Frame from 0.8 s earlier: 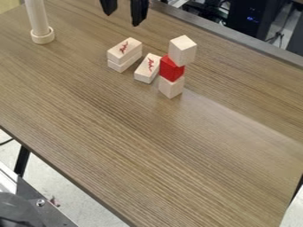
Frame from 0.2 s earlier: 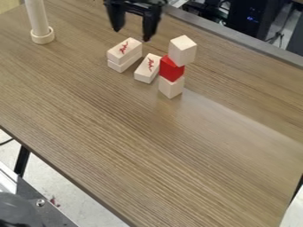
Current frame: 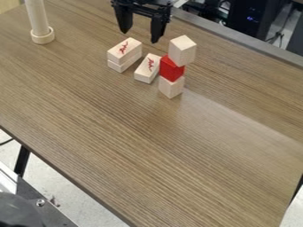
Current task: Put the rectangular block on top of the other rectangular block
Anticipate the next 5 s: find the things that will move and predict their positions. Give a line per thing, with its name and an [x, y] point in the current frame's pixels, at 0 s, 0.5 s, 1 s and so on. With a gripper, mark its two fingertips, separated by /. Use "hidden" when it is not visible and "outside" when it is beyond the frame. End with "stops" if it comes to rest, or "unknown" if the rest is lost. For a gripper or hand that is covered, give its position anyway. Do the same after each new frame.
rectangular wooden block with red logo: [148, 68] [148, 68] [148, 68] [148, 68] [148, 68] [148, 68] [147, 68] [145, 68] [144, 65] [137, 39] [129, 22]
red cube: [172, 68] [172, 68] [174, 68] [175, 69] [176, 69] [176, 69] [179, 74] [185, 87] [189, 95] stops
plain wooden cube: [171, 85] [172, 85] [172, 85] [173, 85] [173, 85] [173, 85] [172, 91] [167, 104] [165, 111] stops
black robot gripper: [125, 33]/[154, 43] [134, 36]/[164, 46] [134, 47]/[165, 55] [134, 58]/[166, 64] [133, 62]/[165, 69] [131, 64]/[162, 73] [131, 67]/[160, 75] [130, 74]/[154, 80] [130, 75]/[151, 81] [120, 48]/[140, 54] [108, 31]/[126, 38]

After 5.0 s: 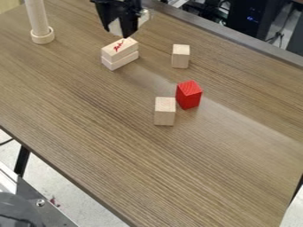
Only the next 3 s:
rectangular wooden block with red logo: [129, 22] [129, 30] [128, 40] [128, 39] [125, 40] [123, 41] [122, 44]
black robot gripper: [108, 31]/[126, 38] [108, 34]/[121, 46] [107, 41]/[120, 54] [107, 40]/[120, 52] [105, 41]/[118, 52] [102, 41]/[117, 54] [100, 40]/[119, 56]

